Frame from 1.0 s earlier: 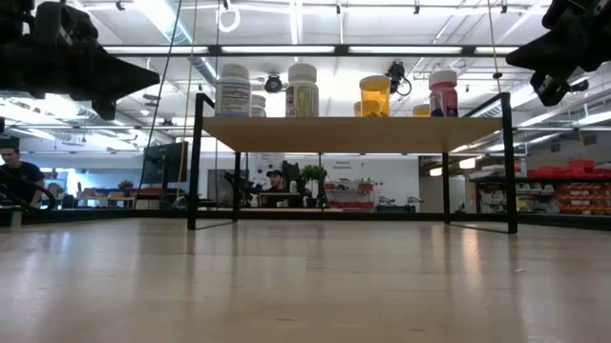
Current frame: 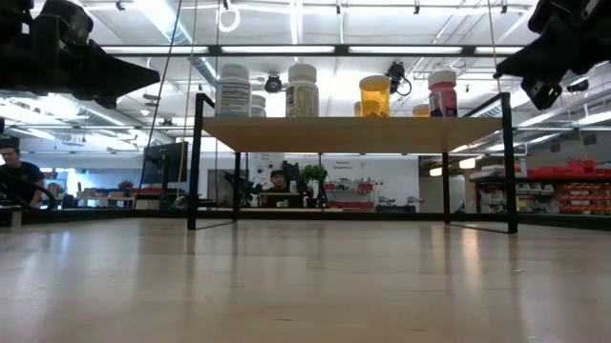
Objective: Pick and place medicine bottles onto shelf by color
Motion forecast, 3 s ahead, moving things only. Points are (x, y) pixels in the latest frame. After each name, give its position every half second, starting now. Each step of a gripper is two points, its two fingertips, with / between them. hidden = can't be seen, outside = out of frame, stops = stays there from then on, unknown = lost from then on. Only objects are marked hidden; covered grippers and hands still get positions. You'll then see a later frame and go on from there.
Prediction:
robot's right gripper: (496, 77)/(496, 78) outside outside outside outside outside outside

